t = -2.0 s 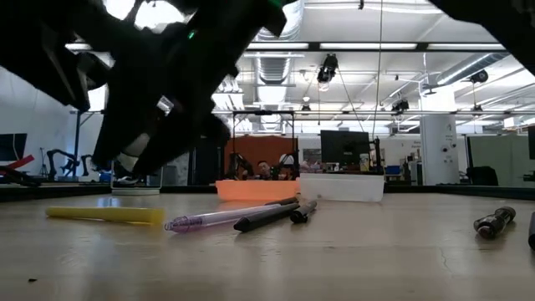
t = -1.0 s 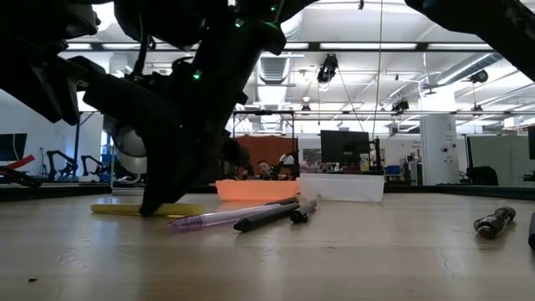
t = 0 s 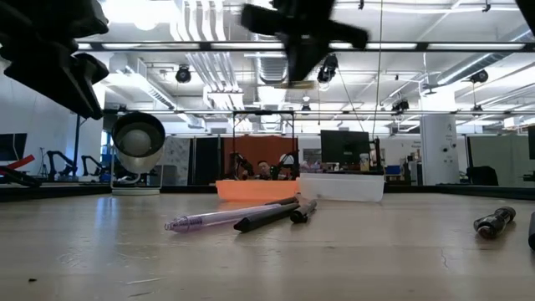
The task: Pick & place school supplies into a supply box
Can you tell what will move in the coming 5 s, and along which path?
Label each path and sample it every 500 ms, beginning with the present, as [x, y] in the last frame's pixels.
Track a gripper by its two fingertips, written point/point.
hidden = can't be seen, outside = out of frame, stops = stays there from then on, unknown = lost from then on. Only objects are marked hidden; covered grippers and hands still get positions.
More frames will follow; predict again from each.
yellow highlighter: [293, 85] [335, 142] [349, 180] [354, 195] stops
robot's left gripper: [100, 114]/[92, 112] [114, 102]/[108, 99] [115, 101]/[111, 98] [118, 99]/[115, 94] [119, 101]/[120, 94] [96, 128]/[103, 118] [102, 139]/[110, 129] [92, 140]/[97, 131] [87, 140]/[88, 132] [110, 133]/[114, 124] [114, 132]/[118, 123]
robot's right gripper: [292, 88]/[294, 88] [328, 151]/[330, 151] [331, 166]/[344, 168] [310, 126]/[328, 133] [353, 140]/[372, 151] [435, 143]/[460, 149] [502, 167]/outside [438, 196]/[462, 202] [454, 140]/[450, 145] [514, 165]/[473, 165] [507, 178]/[464, 177]

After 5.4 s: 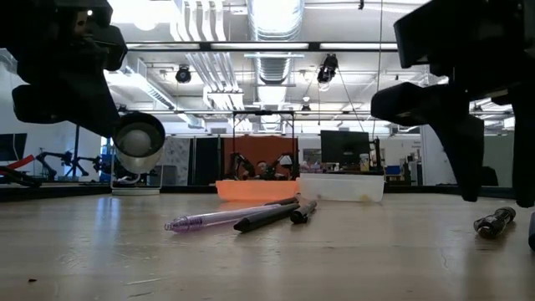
dark red pen: [496, 222] [495, 222] [481, 219] [413, 177] [340, 137] [339, 154] hidden hidden hidden hidden hidden
black marker: [533, 232] [530, 235] [528, 237] [528, 237] [528, 237] [528, 237] [528, 237] [528, 237] [528, 237] [495, 225] [423, 172]
robot's right gripper: [520, 206]/[476, 202] outside/[491, 230] [485, 239]/[475, 237] [392, 195]/[391, 195] [335, 125]/[336, 125] [336, 168]/[339, 169] [324, 134]/[335, 139] [511, 152]/[467, 155] outside/[533, 229] outside [386, 166]/[387, 166]

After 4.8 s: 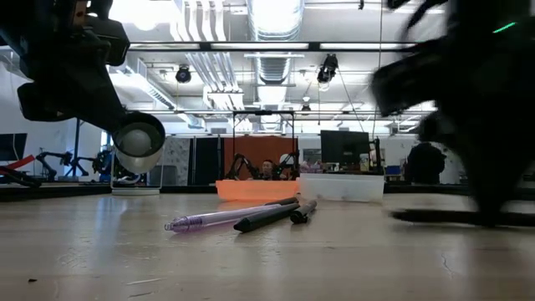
black marker: [475, 217] [354, 115] [349, 156] hidden hidden hidden hidden hidden hidden hidden hidden
slim dark pen: [277, 204] [277, 204] [277, 204] [277, 204] [277, 204] [277, 204] [277, 204] [273, 204] [262, 203] [263, 200] [289, 177]
robot's left gripper: [118, 126]/[123, 117] [120, 125]/[124, 116] [126, 117]/[131, 107] [141, 106]/[146, 95] [160, 94]/[166, 83] [175, 124]/[180, 114] [270, 169]/[280, 163] [267, 199]/[278, 200] [261, 210]/[272, 212] [260, 222]/[261, 223] [339, 100]/[341, 98]
robot's right gripper: [477, 226]/[476, 225] [346, 113]/[348, 114] [339, 152]/[341, 152] [325, 142]/[342, 146] [330, 85]/[352, 98] [431, 130]/[473, 139] [490, 128]/[518, 128] [465, 115]/[479, 116] [458, 111]/[471, 112] [441, 105]/[453, 106] [445, 90]/[459, 96]

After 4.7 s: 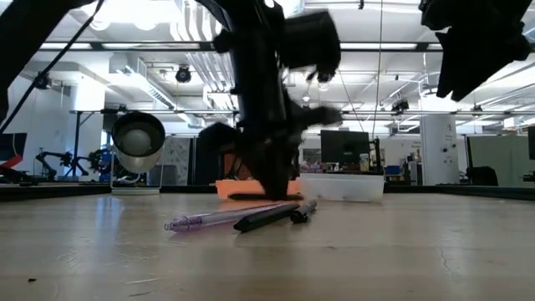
slim dark pen: [266, 197] [304, 163] [334, 135] hidden hidden hidden hidden hidden hidden hidden hidden
translucent purple pen: [223, 217] [223, 217] [223, 217] [223, 217] [223, 217] [223, 217] [223, 217] [224, 217] [220, 215] [301, 141] [325, 134]
robot's left gripper: [279, 198]/[280, 198] [349, 87]/[350, 85] [332, 139]/[335, 136] [319, 145]/[326, 141] [265, 136]/[274, 135] [245, 168]/[257, 167] [232, 198]/[246, 198] [236, 221]/[251, 221] [230, 231]/[234, 231] [304, 148]/[306, 147] [320, 136]/[321, 135]
robot's right gripper: [441, 97]/[453, 100] [445, 86]/[458, 93] [442, 87]/[454, 94] [444, 89]/[455, 95] [446, 90]/[457, 96] [444, 88]/[455, 95] [448, 90]/[457, 96] [448, 90]/[457, 96] [448, 90]/[457, 96] [431, 81]/[440, 87] [421, 66]/[429, 73]

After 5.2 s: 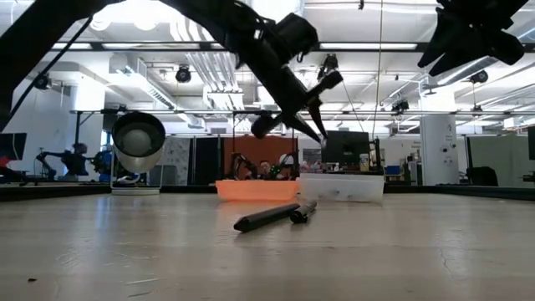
translucent purple pen: [324, 143] [326, 162] hidden hidden hidden hidden hidden hidden hidden hidden hidden
black pointed pen: [267, 217] [267, 217] [267, 217] [267, 217] [267, 217] [260, 217] [277, 192] [311, 150] [332, 125] hidden hidden
robot's left gripper: [322, 137]/[324, 135] [324, 153]/[328, 151] [316, 139]/[327, 133] [269, 156]/[286, 151] [257, 200]/[277, 197] [257, 226]/[277, 224] [257, 228]/[260, 228] [320, 126]/[322, 126] [319, 129]/[320, 128] [317, 148]/[324, 145] [321, 133]/[335, 126]
robot's right gripper: [421, 67]/[429, 73] [415, 67]/[427, 77] [414, 70]/[432, 85] [418, 72]/[434, 87] [422, 74]/[436, 88] [423, 75]/[437, 88] [422, 74]/[437, 88] [416, 67]/[430, 80] [422, 57]/[436, 73] [422, 58]/[437, 75] [425, 62]/[441, 79]

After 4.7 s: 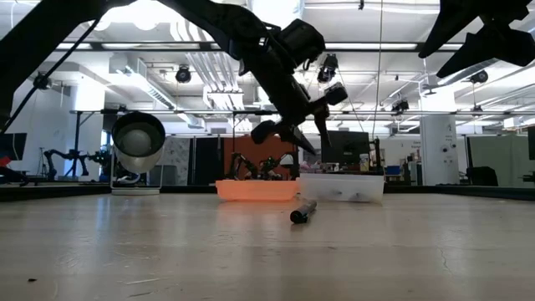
grey pen with black cap: [303, 212] [303, 212] [303, 212] [303, 212] [306, 212] [324, 212] [341, 132] hidden hidden hidden hidden
robot's left gripper: [315, 149]/[327, 143] [313, 121]/[328, 114] [236, 43]/[253, 30] [142, 43]/[150, 26] [121, 51]/[124, 34] [118, 57]/[121, 40] [119, 57]/[121, 40] [122, 56]/[126, 40] [124, 63]/[129, 47] [174, 80]/[182, 66] [187, 100]/[197, 87]
robot's right gripper: [422, 58]/[437, 75] [418, 60]/[433, 80] [381, 63]/[401, 95] [296, 143]/[329, 166] [282, 206]/[321, 211] [323, 223]/[332, 223] [340, 130]/[341, 130] [342, 127]/[344, 127] [336, 156]/[348, 155] [337, 127]/[352, 129] [320, 154]/[320, 155]

